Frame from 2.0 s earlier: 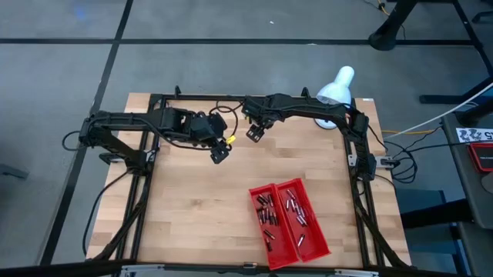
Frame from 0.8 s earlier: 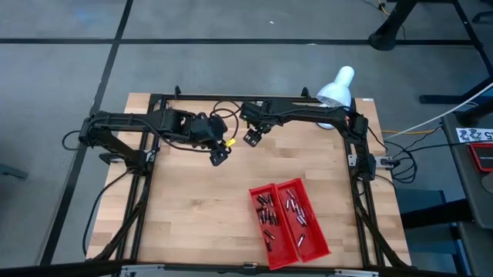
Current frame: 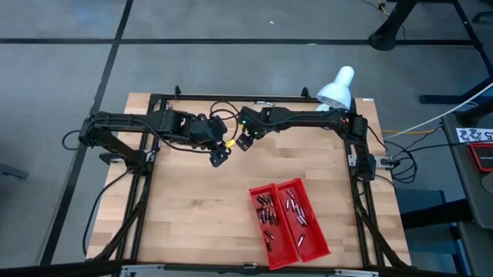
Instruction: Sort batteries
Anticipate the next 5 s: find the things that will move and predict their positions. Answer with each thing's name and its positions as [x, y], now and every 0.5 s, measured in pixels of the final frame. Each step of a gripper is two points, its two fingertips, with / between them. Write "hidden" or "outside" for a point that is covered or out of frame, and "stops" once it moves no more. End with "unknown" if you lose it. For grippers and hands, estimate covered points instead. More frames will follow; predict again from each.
black battery: hidden hidden hidden hidden hidden hidden hidden [252, 131] [263, 157] [265, 178] [262, 191]
silver battery: hidden hidden [246, 115] [246, 116] [246, 116] [245, 116] [242, 118] [238, 119] [233, 120] [228, 122] [222, 124]
silver battery: hidden hidden [244, 115] [244, 116] [244, 116] [241, 116] [238, 118] [235, 120] [229, 121] [223, 123] [217, 126]
robot's left gripper: [221, 136]/[227, 147] [221, 138]/[227, 149] [220, 138]/[227, 149] [220, 139]/[227, 149] [220, 139]/[227, 149] [221, 139]/[227, 149] [221, 138]/[227, 149] [224, 137]/[229, 149] [236, 154]/[240, 164] [233, 155]/[239, 163] [232, 162]/[237, 172]
robot's right gripper: [244, 139]/[252, 132] [247, 128]/[255, 122] [252, 121]/[261, 114] [251, 124]/[259, 117] [253, 128]/[261, 121] [257, 127]/[258, 126] [260, 131]/[261, 130] [256, 135]/[256, 134] [269, 159]/[270, 158] [276, 189]/[276, 187] [271, 204]/[273, 202]

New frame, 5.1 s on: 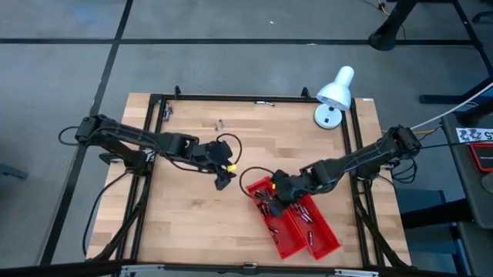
silver battery: [221, 124] [213, 125] [205, 128] [197, 130] [188, 132] [178, 135] [168, 137] [165, 139] stops
silver battery: [216, 126] [208, 129] [199, 132] [190, 135] [180, 139] [171, 142] [162, 144] stops
robot's left gripper: [232, 165]/[236, 175] [230, 176]/[233, 187] [230, 178]/[234, 188] [232, 157]/[239, 166] [223, 128]/[232, 133] [193, 125]/[203, 128] [179, 126]/[190, 129] [169, 134]/[180, 137] [158, 138]/[169, 142] stops
robot's right gripper: [272, 204]/[274, 202] [267, 200]/[273, 195] [256, 182]/[260, 175] [251, 153]/[253, 147] [255, 125]/[258, 120] [257, 112]/[262, 107] [260, 117]/[265, 112] [263, 117]/[268, 113] stops

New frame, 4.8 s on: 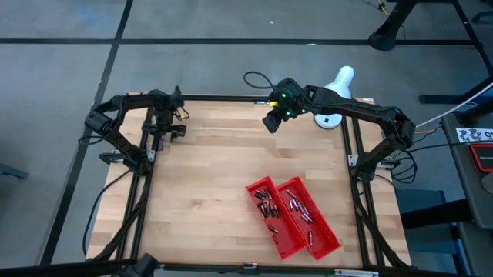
silver battery: [164, 139] [164, 137] [169, 137] [174, 138] [185, 140] [218, 145] [232, 151] [244, 158] [252, 161] stops
robot's left gripper: [160, 139]/[171, 141] [163, 138]/[168, 138] [166, 137]/[168, 137] [169, 136]/[170, 136] [186, 136]/[187, 136] [224, 142]/[225, 142] [233, 145]/[233, 145] [246, 157]/[246, 157] [255, 157]/[255, 158] [254, 159]/[254, 159] [253, 162]/[253, 162]
robot's right gripper: [264, 120]/[268, 115] [264, 120]/[268, 115] [264, 120]/[269, 115] [267, 117]/[271, 113] [280, 122]/[284, 117] [304, 157]/[309, 151] [309, 194]/[314, 186] [310, 194]/[316, 188] [306, 197]/[312, 191] [302, 198]/[306, 195] [302, 194]/[302, 194]

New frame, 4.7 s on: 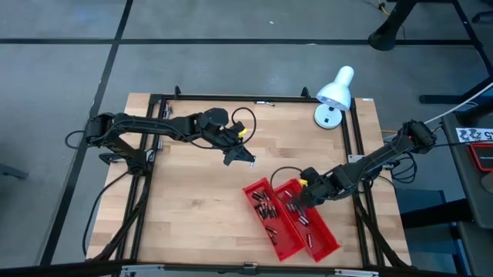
red tray of black batteries: [273, 219] [269, 221] [264, 223] [260, 225] stops
red tray of silver batteries: [306, 219] [299, 206] [293, 192] [289, 182] stops
silver battery: [252, 162] [250, 164] [247, 165] [246, 166] [249, 163] [252, 164] [266, 164] [280, 165] [286, 169] [288, 172] [289, 174]
robot's left gripper: [254, 160]/[254, 160] [252, 164]/[252, 164] [248, 164]/[248, 164] [248, 164]/[248, 165] [251, 163]/[251, 163] [252, 163]/[252, 163] [262, 157]/[262, 158] [286, 161]/[286, 161] [287, 162]/[287, 163] [286, 165]/[287, 171] [264, 158]/[269, 165]
robot's right gripper: [303, 197]/[304, 197] [302, 192]/[302, 192] [296, 174]/[296, 174] [298, 165]/[298, 165] [296, 165]/[298, 165] [291, 156]/[299, 154] [292, 146]/[301, 143] [307, 134]/[316, 131] [309, 136]/[318, 133] [310, 139]/[319, 135] [311, 142]/[320, 137]

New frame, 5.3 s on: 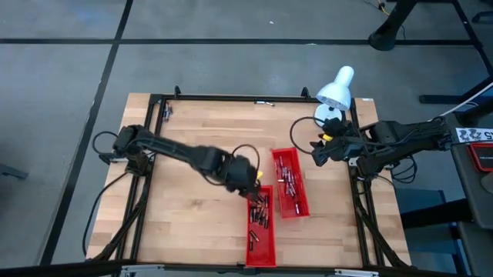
red tray of black batteries: [260, 225] [260, 225] [260, 225] [260, 225] [250, 225] [250, 204] [247, 194] [245, 184] stops
black battery: [259, 197] hidden hidden [259, 198] [257, 197] [256, 179] [252, 169] [247, 160] stops
robot's left gripper: [242, 185]/[249, 189] [244, 195]/[251, 197] [245, 195]/[251, 197] [247, 188]/[250, 188] [248, 185]/[248, 185] [248, 168]/[248, 168] [241, 150]/[241, 150] [238, 149]/[240, 149] [236, 144]/[245, 145] [232, 131]/[243, 134] [220, 121]/[231, 127]
robot's right gripper: [310, 143]/[318, 136] [310, 147]/[317, 139] [311, 148]/[318, 140] [311, 149]/[318, 141] [312, 147]/[319, 139] [311, 148]/[318, 139] [311, 147]/[318, 140] [311, 148]/[318, 140] [311, 147]/[318, 139] [310, 152]/[317, 144] [309, 158]/[318, 154]

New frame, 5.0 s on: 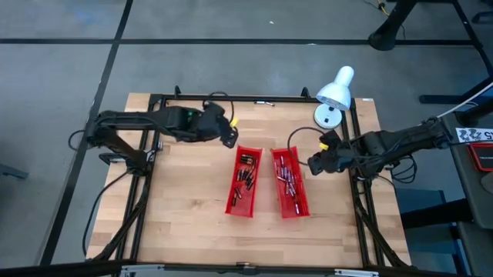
robot's left gripper: [220, 121]/[231, 127] [221, 149]/[230, 156] [213, 188]/[221, 194] [220, 197]/[228, 204] [223, 196]/[230, 203] [223, 194]/[231, 200] [212, 181]/[221, 187] [214, 167]/[222, 172] [209, 154]/[217, 162] [210, 143]/[216, 151] [217, 123]/[224, 128]
robot's right gripper: [309, 158]/[318, 154] [311, 176]/[312, 176] [305, 193]/[305, 193] [299, 197]/[299, 197] [306, 190]/[306, 190] [301, 168]/[301, 168] [297, 163]/[297, 163] [305, 156]/[305, 156] [294, 135]/[294, 135] [271, 125]/[271, 125] [248, 115]/[248, 115]

